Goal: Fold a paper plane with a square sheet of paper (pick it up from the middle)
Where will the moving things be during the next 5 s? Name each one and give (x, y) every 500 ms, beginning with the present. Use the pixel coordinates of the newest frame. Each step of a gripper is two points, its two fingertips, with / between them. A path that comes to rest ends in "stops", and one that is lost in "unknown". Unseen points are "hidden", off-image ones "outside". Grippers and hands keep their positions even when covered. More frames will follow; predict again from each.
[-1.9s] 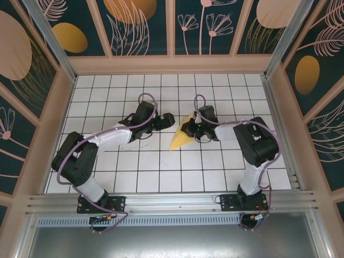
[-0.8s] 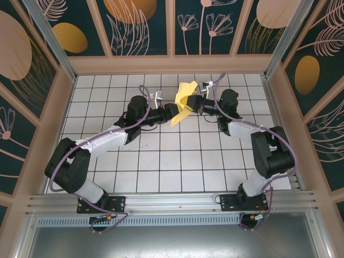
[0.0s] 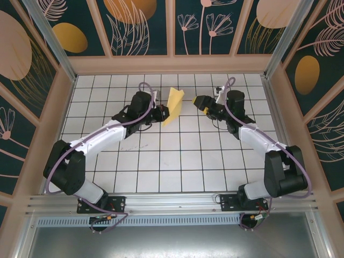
yellow folded paper sheet: (173, 105) (160, 114) (150, 122) (150, 123) (151, 124) (162, 126) (169, 130) stops
robot's left gripper: (168, 111)/(168, 111) (133, 112)/(135, 112) (148, 121)/(160, 122) (128, 121)/(145, 116) (120, 123)/(137, 115) (124, 123)/(140, 116) (134, 125)/(149, 117) (143, 129)/(155, 121) (152, 132)/(162, 125) (158, 135)/(164, 129) (160, 136)/(165, 131)
robot's right gripper: (193, 101)/(199, 106) (201, 107)/(210, 113) (199, 111)/(208, 117) (163, 125)/(167, 126) (149, 130)/(152, 130) (166, 135)/(169, 134) (167, 129)/(172, 129) (168, 133)/(172, 134) (172, 135)/(176, 137) stops

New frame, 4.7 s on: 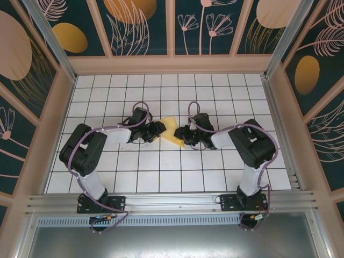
robot's left gripper: (158, 135)/(165, 130) (162, 136)/(166, 133) (166, 135)/(166, 134) (166, 134)/(167, 134) (167, 134)/(167, 133) (168, 132)/(168, 132) (168, 133)/(168, 132) (164, 130)/(168, 126) (151, 128)/(157, 121) (154, 130)/(164, 120) (161, 130)/(168, 122)
robot's right gripper: (174, 135)/(177, 137) (174, 135)/(177, 137) (172, 134)/(178, 137) (173, 134)/(181, 132) (173, 142)/(180, 138) (172, 141)/(180, 137) (174, 138)/(179, 135) (177, 137)/(178, 137) (175, 135)/(175, 135) (175, 135)/(175, 135) (174, 138)/(174, 138)

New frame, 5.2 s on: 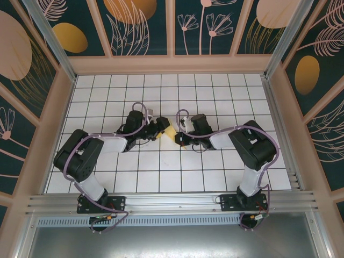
robot's left gripper: (164, 131)/(171, 124) (168, 130)/(174, 123) (168, 131)/(175, 124) (168, 132)/(175, 124) (168, 132)/(175, 124) (168, 132)/(176, 124) (170, 135)/(178, 129) stops
robot's right gripper: (175, 139)/(175, 139) (175, 140)/(175, 140) (175, 140)/(175, 140) (174, 140)/(175, 140) (174, 142)/(176, 142) (176, 142)/(176, 142) (178, 142)/(178, 142) (178, 142)/(178, 142) (176, 141)/(178, 142) (180, 145)/(181, 145) (180, 145)/(181, 146)

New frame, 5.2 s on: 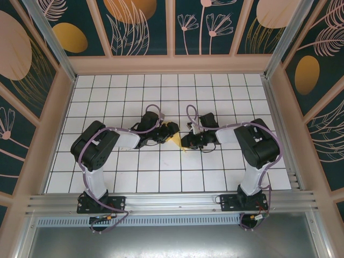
robot's left gripper: (172, 136)/(179, 130) (171, 136)/(175, 132) (171, 136)/(174, 134) stops
robot's right gripper: (180, 145)/(181, 146) (181, 146)/(181, 146) (181, 140)/(183, 141) (174, 142)/(174, 142) (176, 145)/(176, 145) (178, 145)/(178, 145) (180, 147)/(180, 147) (182, 149)/(182, 149) (184, 151)/(184, 151) (186, 153)/(186, 153) (182, 144)/(182, 144)

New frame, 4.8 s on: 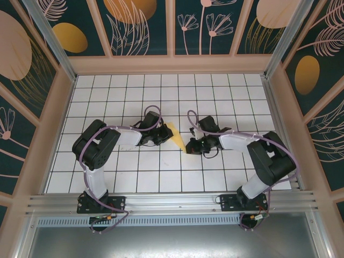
robot's left gripper: (170, 136)/(171, 136) (171, 136)/(172, 135) (171, 136)/(173, 135) (175, 138)/(176, 138) (168, 133)/(169, 133) (155, 124)/(155, 124) (164, 123)/(164, 123) (171, 132)/(172, 132) (159, 124)/(159, 124) (156, 118)/(156, 118) (168, 126)/(168, 126)
robot's right gripper: (187, 152)/(187, 152) (179, 146)/(179, 146) stops

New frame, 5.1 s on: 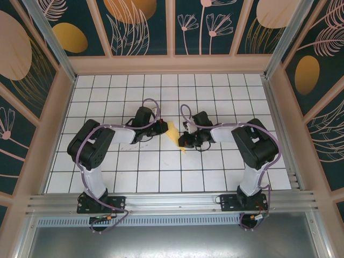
robot's left gripper: (168, 127)/(168, 127) (167, 130)/(167, 130) (166, 130)/(167, 130) (166, 130)/(166, 130) (166, 130)/(168, 129) (159, 122)/(171, 118) (169, 127)/(183, 126) (164, 131)/(176, 131) (164, 130)/(173, 130) (166, 129)/(178, 129) (165, 130)/(175, 130)
robot's right gripper: (178, 145)/(178, 145) (173, 138)/(173, 138) (171, 138)/(171, 138) (179, 149)/(179, 149) (185, 149)/(185, 149) (194, 127)/(205, 131) (203, 124)/(216, 131) stops

